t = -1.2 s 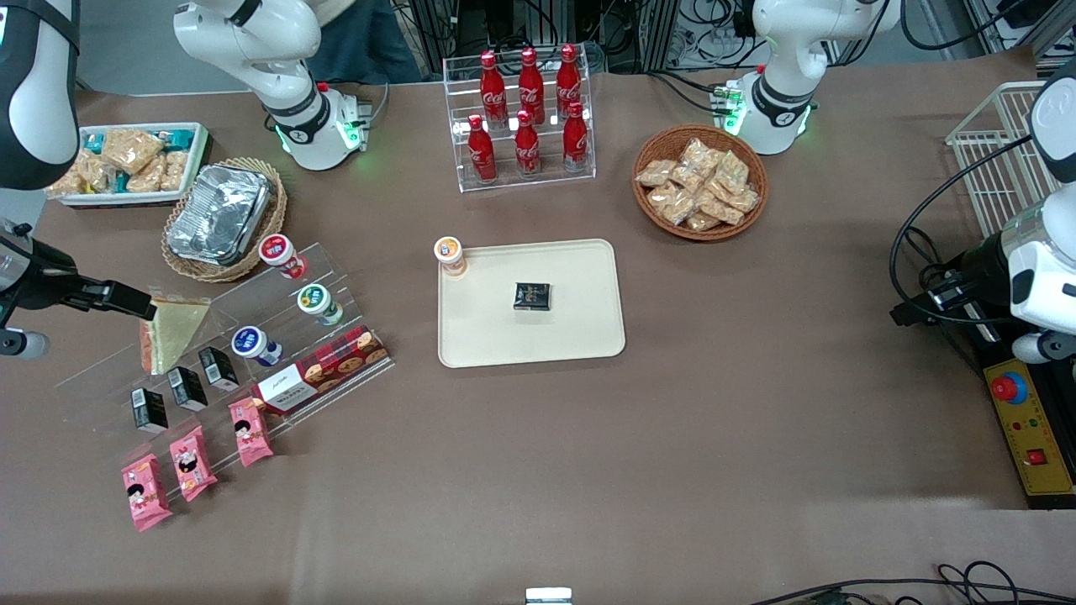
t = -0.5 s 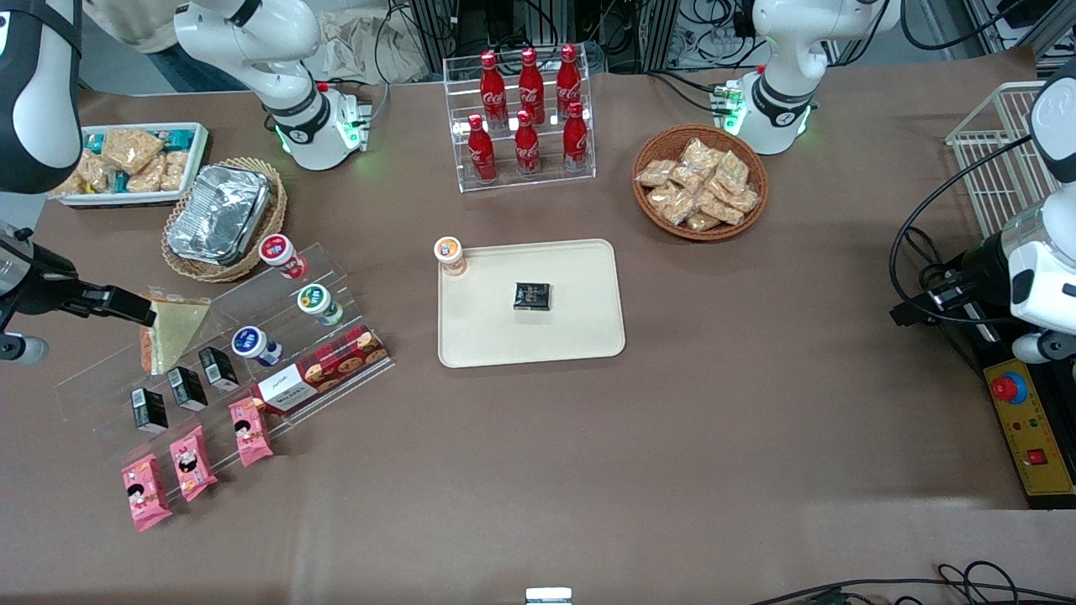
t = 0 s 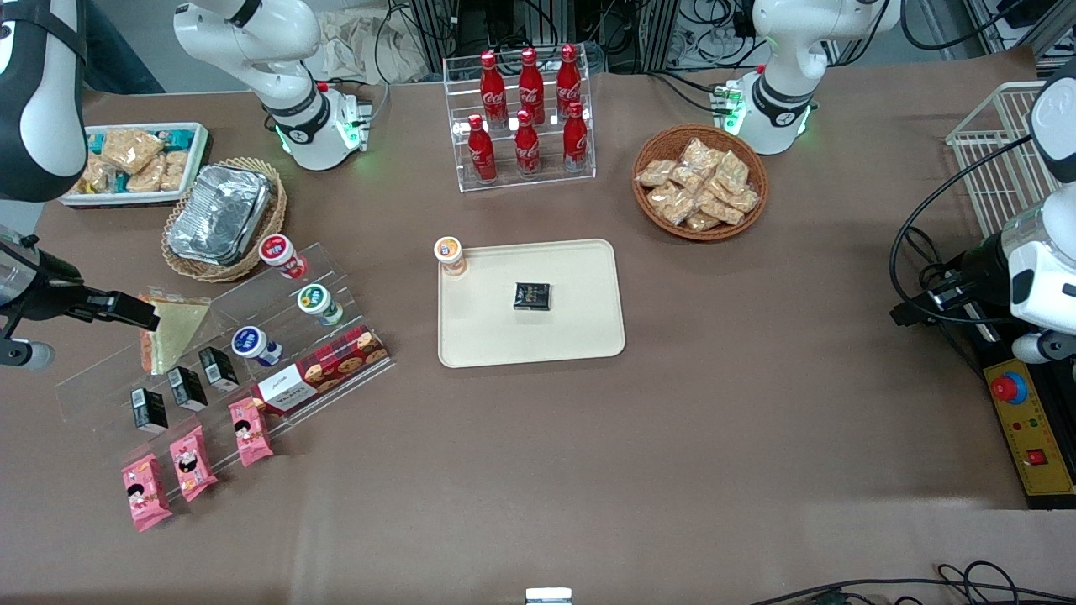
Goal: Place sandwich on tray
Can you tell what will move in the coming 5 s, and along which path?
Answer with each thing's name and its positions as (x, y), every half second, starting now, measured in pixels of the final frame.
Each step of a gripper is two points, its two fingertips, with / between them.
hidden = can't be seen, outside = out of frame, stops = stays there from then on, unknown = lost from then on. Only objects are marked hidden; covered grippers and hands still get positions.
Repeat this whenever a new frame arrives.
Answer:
wrapped triangular sandwich: (170, 329) (170, 329) (170, 329) (170, 329) (170, 329) (170, 329) (170, 329) (149, 368) (139, 407) (237, 405) (394, 367)
gripper: (96, 316)/(154, 324) (56, 309)/(111, 324) (75, 311)/(122, 331) (122, 315)/(165, 333) (137, 314)/(178, 333) (156, 320)/(183, 332) (164, 324)/(178, 330) (133, 351)/(146, 349) (122, 393)/(134, 388) (216, 401)/(224, 391) (366, 366)/(369, 355)

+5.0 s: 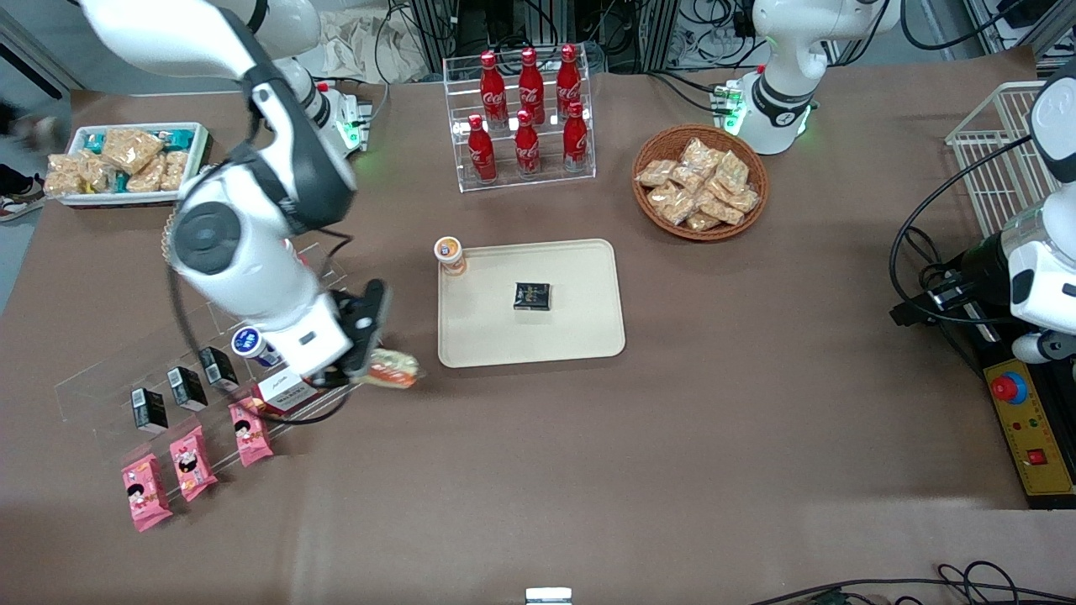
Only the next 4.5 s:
wrapped triangular sandwich: (388, 368) (459, 352) (508, 339) (521, 332) stops
gripper: (357, 369)/(360, 358) (450, 352)/(451, 342) (508, 343)/(507, 335) (521, 333)/(521, 325) (521, 349)/(520, 322) (448, 368)/(460, 323) (254, 375)/(297, 330) (122, 351)/(179, 320) (73, 299)/(130, 275) (72, 294)/(129, 276)

